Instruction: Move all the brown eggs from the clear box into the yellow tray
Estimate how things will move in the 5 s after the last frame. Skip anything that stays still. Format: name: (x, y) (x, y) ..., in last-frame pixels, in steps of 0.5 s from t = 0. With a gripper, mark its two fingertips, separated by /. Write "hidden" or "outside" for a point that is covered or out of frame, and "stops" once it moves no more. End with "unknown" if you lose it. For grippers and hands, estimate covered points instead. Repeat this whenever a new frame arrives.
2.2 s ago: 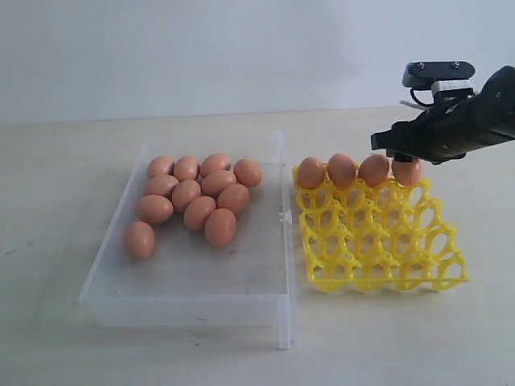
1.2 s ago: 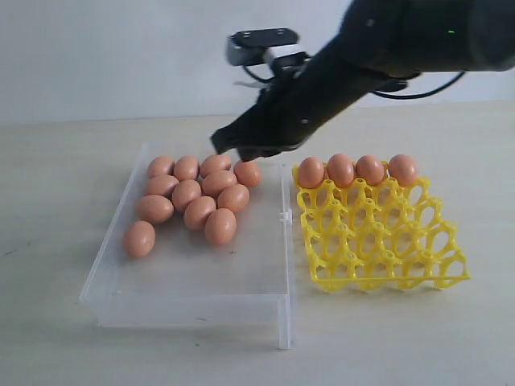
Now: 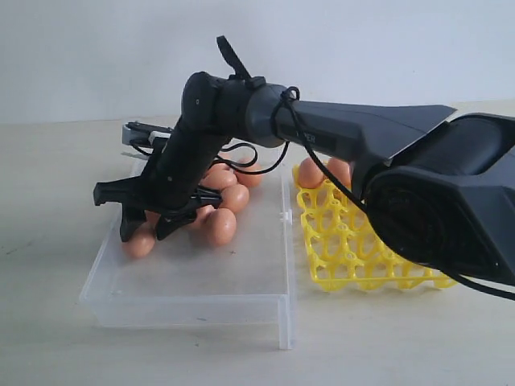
brown egg: (139, 240) (145, 231) (152, 220) hidden hidden hidden hidden (317, 192) stops
brown egg: (233, 199) (232, 199) (231, 199) (231, 199) (231, 199) (231, 199) (231, 199) (231, 199) (235, 198) (240, 198) (245, 197)
robot's right gripper: (123, 234)/(159, 234) (122, 237)/(157, 239) (132, 227)/(165, 221) (254, 169)/(288, 162) (329, 169)/(361, 163) (313, 166)/(344, 161) (306, 180)/(336, 174) (303, 179)/(339, 175) (287, 168)/(303, 164) (186, 176)/(197, 168) (215, 245)/(232, 215)

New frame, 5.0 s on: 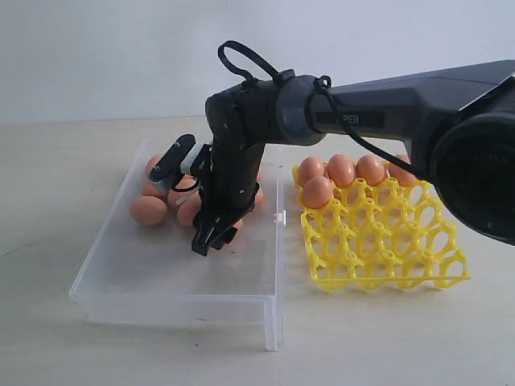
robot's right gripper: (215, 245)/(232, 215) (212, 242)/(227, 216) (193, 189)/(222, 171) (340, 134)/(373, 128) (345, 167)/(376, 163) (336, 164)/(368, 160) (335, 177)/(365, 173) (331, 162)/(361, 158) (330, 175)/(360, 171) (330, 176)/(360, 171) (326, 173)/(365, 168)

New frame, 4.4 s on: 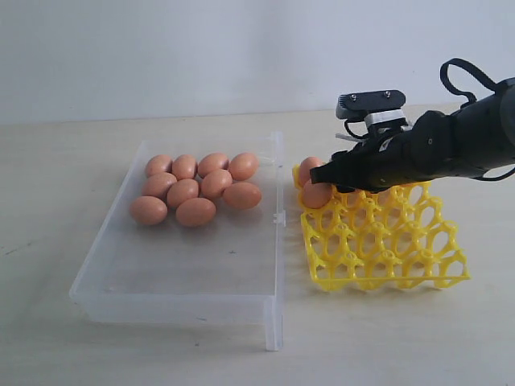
brown egg: (196, 212) (196, 212) (196, 212) (196, 212) (192, 212) (187, 212) (182, 216) (162, 194) hidden hidden hidden
robot's right gripper: (330, 176)/(360, 171) (326, 176)/(364, 171) (232, 147)/(232, 146) (174, 215)/(195, 187) (186, 223)/(201, 193) (175, 233)/(195, 196) (175, 244)/(188, 206) (143, 223)/(166, 196) (265, 137)/(300, 121) (360, 147)/(396, 143) (353, 169)/(386, 166)

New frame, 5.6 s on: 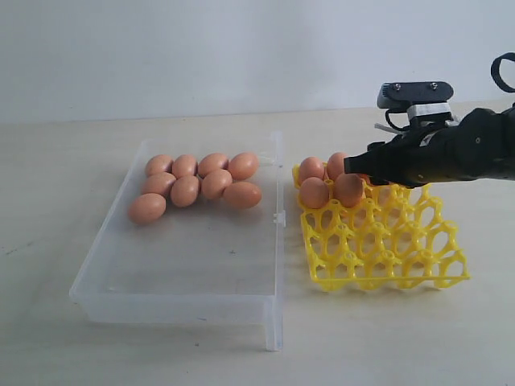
brown egg: (242, 195) (242, 195) (242, 195) (242, 195) (243, 195) (247, 192) (244, 195) (266, 185) (375, 132) (440, 160) (425, 170)
robot's right gripper: (364, 166)/(397, 164) (359, 170)/(400, 167) (317, 158)/(318, 158) (214, 175)/(232, 157) (227, 194)/(245, 163) (233, 201)/(248, 170) (230, 208)/(244, 184) (205, 183)/(229, 163) (373, 109)/(410, 101) (416, 138)/(452, 138) (402, 156)/(435, 156)

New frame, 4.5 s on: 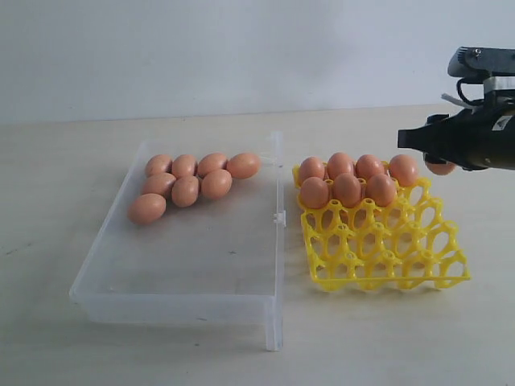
brown egg: (440, 160) (425, 170) (417, 177) (413, 188) (413, 188) (413, 188) hidden hidden hidden (413, 188) (413, 188)
brown egg: (185, 191) (185, 191) (185, 191) (185, 191) (185, 191) (185, 191) (184, 192) (182, 195) (182, 190) (180, 177) hidden
robot's right gripper: (416, 138)/(452, 138) (402, 156)/(435, 156) (397, 157)/(429, 157) (393, 157)/(433, 156) (345, 129)/(346, 128) (164, 150)/(185, 143) (152, 170)/(186, 168) (167, 190)/(200, 188) (167, 191)/(199, 186) (167, 160)/(201, 157) (281, 165)/(315, 162)

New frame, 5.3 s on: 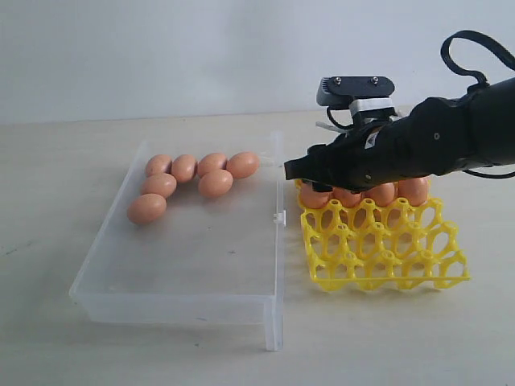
brown egg: (216, 184) (216, 184) (216, 184) (216, 184) (216, 184) (216, 184) (216, 184) (215, 185) (213, 185) (214, 185) (216, 165)
robot's right gripper: (302, 176)/(336, 172) (305, 197)/(339, 193) (307, 204)/(340, 198) (303, 178)/(340, 173) (231, 154)/(233, 153) (176, 183)/(196, 174) (186, 169)/(221, 165) (188, 166)/(223, 171) (196, 182)/(229, 188) (198, 180)/(231, 182) (197, 185)/(226, 179)

